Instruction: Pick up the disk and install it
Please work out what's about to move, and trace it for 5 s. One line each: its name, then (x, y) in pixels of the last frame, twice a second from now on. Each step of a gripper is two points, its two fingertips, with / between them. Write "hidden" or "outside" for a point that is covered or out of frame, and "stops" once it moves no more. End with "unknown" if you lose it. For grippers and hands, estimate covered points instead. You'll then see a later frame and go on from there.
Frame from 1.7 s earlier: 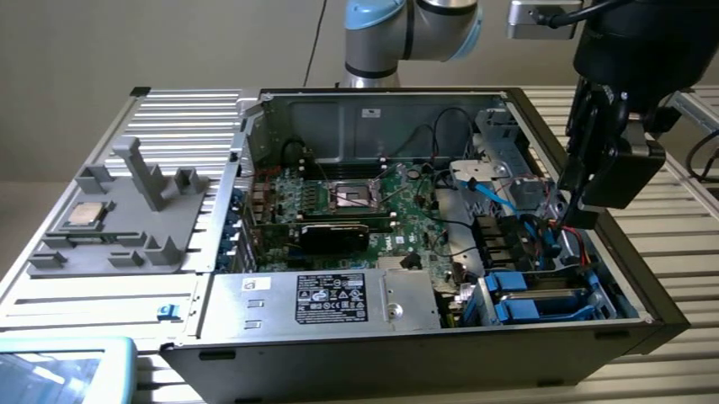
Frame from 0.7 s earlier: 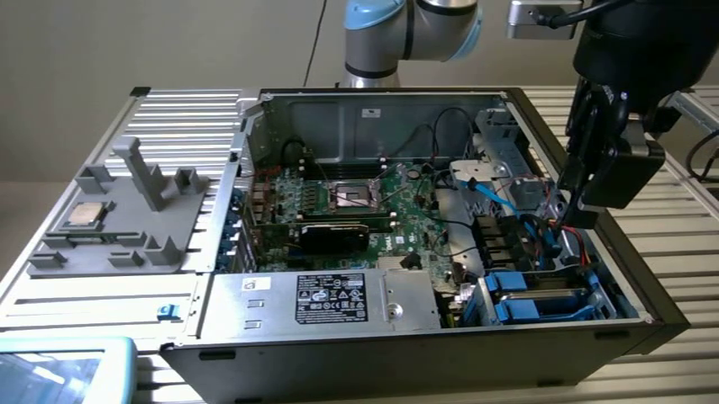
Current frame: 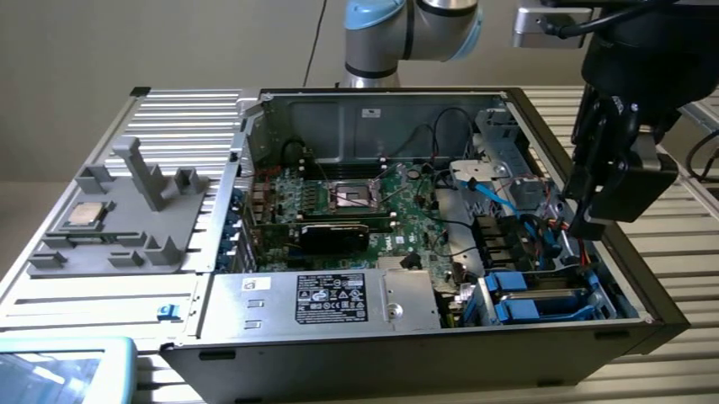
gripper: (577, 197)/(585, 232) (577, 200)/(586, 237) (574, 199)/(585, 236) (571, 198)/(588, 235) (569, 197)/(590, 235) (566, 197)/(592, 234) (564, 196)/(593, 233) (563, 196)/(594, 233) (562, 200)/(593, 235) (565, 214)/(591, 245) (567, 224)/(593, 256)

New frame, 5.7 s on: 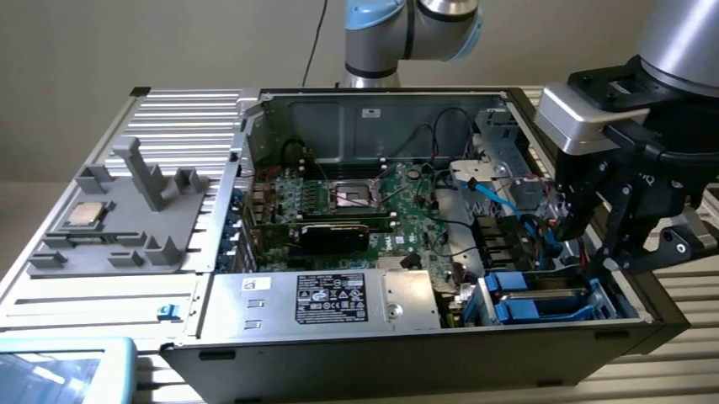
gripper: (571, 237)/(597, 270) (572, 243)/(598, 276) (574, 246)/(600, 279) (572, 250)/(597, 283) (568, 251)/(593, 284) (564, 253)/(588, 286) (561, 255)/(584, 287) stops

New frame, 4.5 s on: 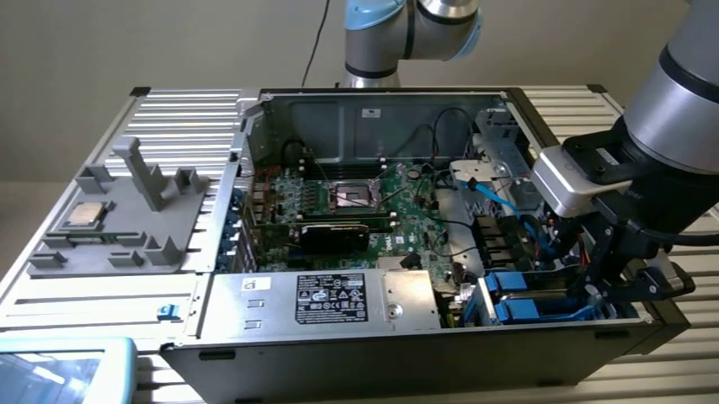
gripper: (557, 256)/(580, 289) (557, 256)/(580, 289) (558, 256)/(580, 289) (559, 256)/(582, 288) (560, 256)/(583, 288) (563, 261)/(579, 284) (568, 268)/(574, 276) (569, 268)/(574, 275) (573, 260)/(578, 266) (575, 252)/(580, 258) (576, 253)/(581, 259)

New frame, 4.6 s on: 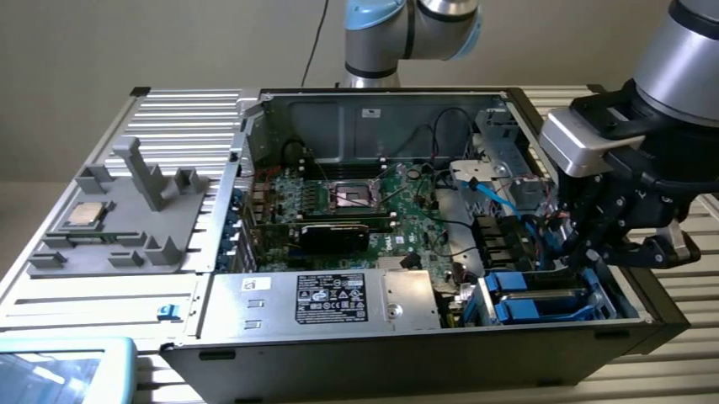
black disk drive: (562, 252) (561, 252) (561, 252) (560, 252) (559, 251) (556, 251) (553, 252) (550, 252) (546, 253) stops
gripper: (575, 252)/(580, 258) (576, 252)/(581, 258) (576, 252)/(581, 258) (576, 252)/(581, 258) (576, 252)/(581, 258) (574, 252)/(579, 258) (565, 252)/(570, 258) (562, 254)/(567, 260) (554, 256)/(559, 262) stops

